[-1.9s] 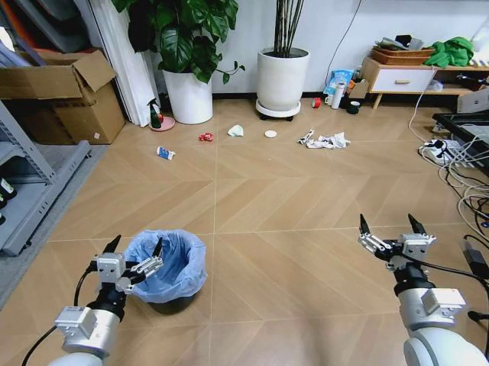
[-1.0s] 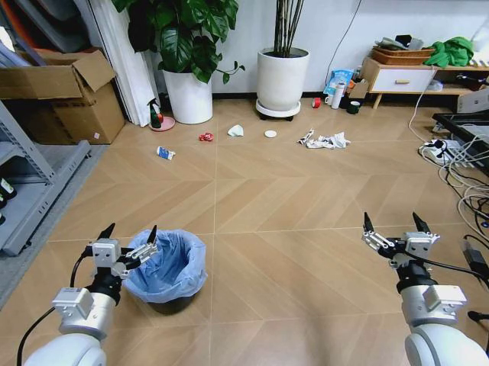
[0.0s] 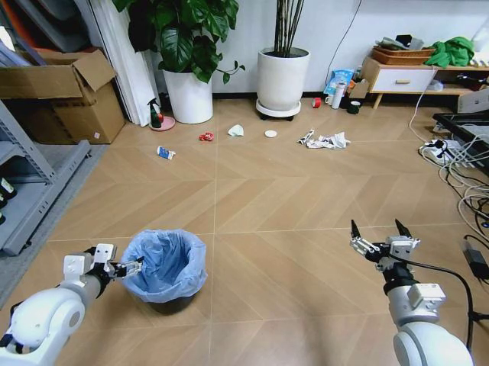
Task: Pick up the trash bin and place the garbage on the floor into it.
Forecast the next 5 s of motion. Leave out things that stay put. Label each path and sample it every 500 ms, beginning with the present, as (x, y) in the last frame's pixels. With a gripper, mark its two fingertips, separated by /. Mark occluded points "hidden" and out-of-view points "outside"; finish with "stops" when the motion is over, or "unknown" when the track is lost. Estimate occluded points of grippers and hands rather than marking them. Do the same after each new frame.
trash bin with blue liner: (165, 269) (165, 269) (164, 268) (162, 267) (162, 267) (157, 244) (170, 250) (174, 250) (176, 250) stops
blue and white carton: (165, 153) (165, 153) (165, 153) (165, 153) (165, 153) (165, 153) (165, 153) (166, 161) (180, 169) (193, 182) (206, 204)
crushed red can: (206, 137) (206, 137) (206, 137) (206, 137) (206, 137) (206, 137) (206, 137) (208, 143) (223, 150) (236, 161) (251, 178)
white face mask: (236, 131) (236, 131) (236, 131) (236, 131) (236, 131) (236, 131) (236, 131) (239, 137) (254, 143) (269, 153) (287, 169)
robot's left gripper: (111, 257)/(142, 258) (115, 252)/(142, 252) (126, 254)/(146, 254) (130, 258)/(135, 258) (134, 259)/(134, 259) (126, 244)/(126, 244) (136, 250)/(136, 250) (140, 249)/(140, 249) (142, 248)/(142, 248) (144, 248)/(144, 248) (146, 249)/(146, 249)

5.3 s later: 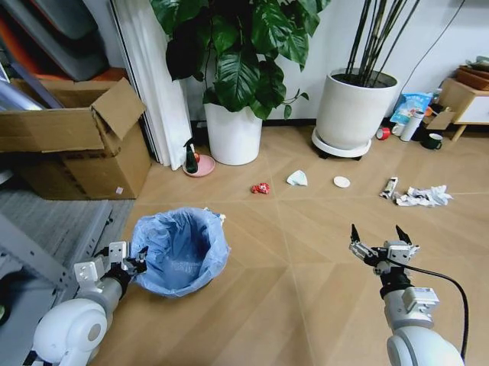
blue and white carton: (213, 217) (231, 247) (238, 267) (244, 282) (244, 282) (244, 282) (244, 282) (244, 282) (244, 281) (248, 271) (255, 239)
crushed red can: (261, 188) (280, 210) (289, 225) (297, 237) stops
white face mask: (297, 178) (319, 199) (331, 213) (341, 223) stops
robot's right gripper: (393, 227)/(355, 226) (393, 227)/(355, 226) (390, 228)/(353, 228) (346, 236)/(317, 243) (304, 249)/(284, 265) (274, 267)/(258, 285) (257, 272)/(242, 289) (253, 275)/(239, 288) (247, 279)/(241, 284) (249, 276)/(249, 276) (264, 239)/(264, 239)

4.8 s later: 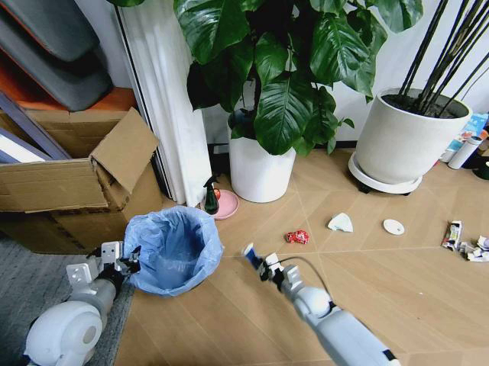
trash bin with blue liner: (173, 251) (181, 254) (191, 249) (193, 245) (189, 247) (188, 248) (192, 250) (197, 253) (200, 255) (202, 258) (203, 259)
blue and white carton: (254, 258) (256, 211) (219, 199) (192, 223) (190, 252) (191, 262) (195, 266) (200, 269) (202, 271) (204, 273) (205, 274)
crushed red can: (297, 237) (297, 237) (297, 237) (297, 237) (297, 237) (297, 237) (297, 237) (297, 237) (288, 238) (280, 242) (274, 252)
white face mask: (341, 223) (341, 223) (341, 223) (341, 223) (341, 223) (341, 223) (341, 223) (341, 223) (332, 223) (326, 227) (321, 236)
robot's left gripper: (139, 249)/(139, 249) (148, 251)/(148, 251) (166, 238)/(166, 238) (163, 236)/(163, 236) (161, 236)/(161, 236) (157, 237)/(157, 237) (163, 240)/(163, 240) (167, 242)/(167, 242) (170, 244)/(170, 244) stops
robot's right gripper: (253, 261)/(253, 261) (271, 204)/(271, 204) (223, 195)/(223, 195) (187, 212)/(185, 214) (191, 212)/(177, 224) (245, 190)/(219, 202) (293, 197)/(268, 203) (303, 203)/(278, 209) (307, 207)/(281, 212) (306, 209)/(281, 214) (306, 210)/(281, 216)

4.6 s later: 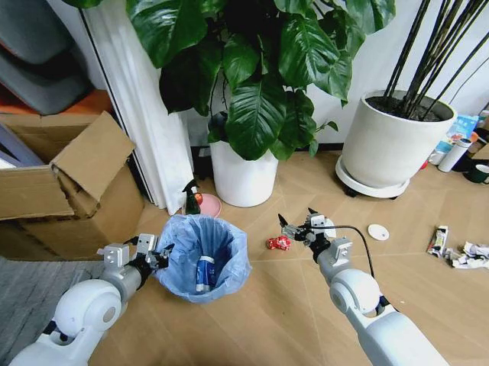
trash bin with blue liner: (202, 259) (203, 259) (204, 260) (202, 260) (193, 256) (190, 251) stops
blue and white carton: (205, 274) (205, 275) (206, 276) (205, 276) (196, 272) (194, 267) stops
crushed red can: (279, 243) (273, 254) (266, 266) (262, 280) (260, 284) (260, 284) (260, 284) (260, 284) (259, 285) (260, 286) (263, 286)
white face mask: (325, 228) (320, 238) (315, 249) (313, 261) (313, 265) stops
robot's left gripper: (172, 246)/(172, 246) (172, 247)/(172, 247) (173, 248)/(173, 248) (173, 249)/(173, 249) (163, 245)/(163, 245) (158, 240)/(158, 240) stops
robot's right gripper: (306, 209)/(281, 215) (306, 210)/(281, 216) (309, 212)/(283, 218) (309, 214)/(283, 220) (315, 232)/(293, 244) (290, 260)/(275, 279) (273, 275)/(261, 295) (256, 273)/(244, 292) (256, 273)/(243, 290) (252, 274)/(244, 284) (250, 276)/(247, 280)

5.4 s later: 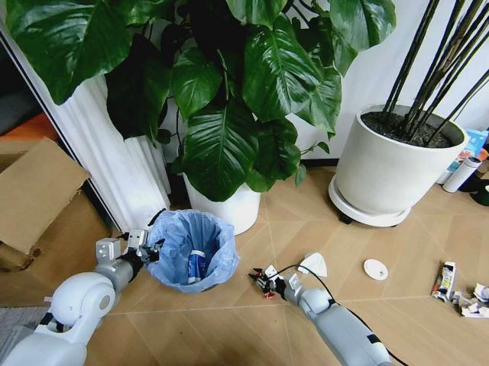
trash bin with blue liner: (192, 251) (193, 254) (199, 259) (207, 265) (209, 264) (211, 264) (210, 262) stops
blue and white carton: (196, 267) (196, 269) (202, 275) (209, 281) (209, 281) (210, 280) (209, 278) stops
crushed red can: (266, 287) (282, 264) (288, 231) (265, 226) (247, 249) (229, 272) (221, 279) stops
white face mask: (313, 265) (313, 265) (313, 265) (313, 265) (313, 265) (313, 265) (313, 265) (313, 265) (313, 265) (311, 264) (307, 252)
robot's left gripper: (163, 241)/(163, 241) (163, 243)/(163, 243) (172, 248)/(172, 248) (185, 251)/(185, 251) (190, 251)/(190, 251) (187, 250)/(187, 250) (180, 247)/(180, 247) stops
robot's right gripper: (253, 271)/(250, 275) (272, 247)/(268, 250) (272, 209)/(268, 213) (244, 205)/(239, 210) (217, 222)/(212, 227) (222, 220)/(205, 237) (281, 195)/(257, 208) (326, 234)/(304, 238) (318, 257)/(297, 258) (317, 260)/(299, 260) (314, 261)/(307, 261)

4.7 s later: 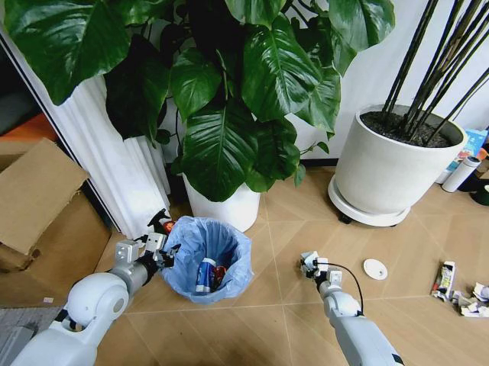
white face mask: (311, 263) (304, 244) (296, 225) (289, 206) (232, 212) (219, 233) (218, 259) (220, 277) stops
robot's right gripper: (315, 261)/(301, 260) (314, 262)/(312, 262) (317, 245)/(317, 245) (302, 214)/(302, 214) (245, 208)/(245, 208) (217, 238)/(217, 238) (219, 237)/(207, 248) (229, 227)/(206, 248) (284, 210)/(258, 223) (333, 214)/(305, 222) (347, 221)/(318, 227)

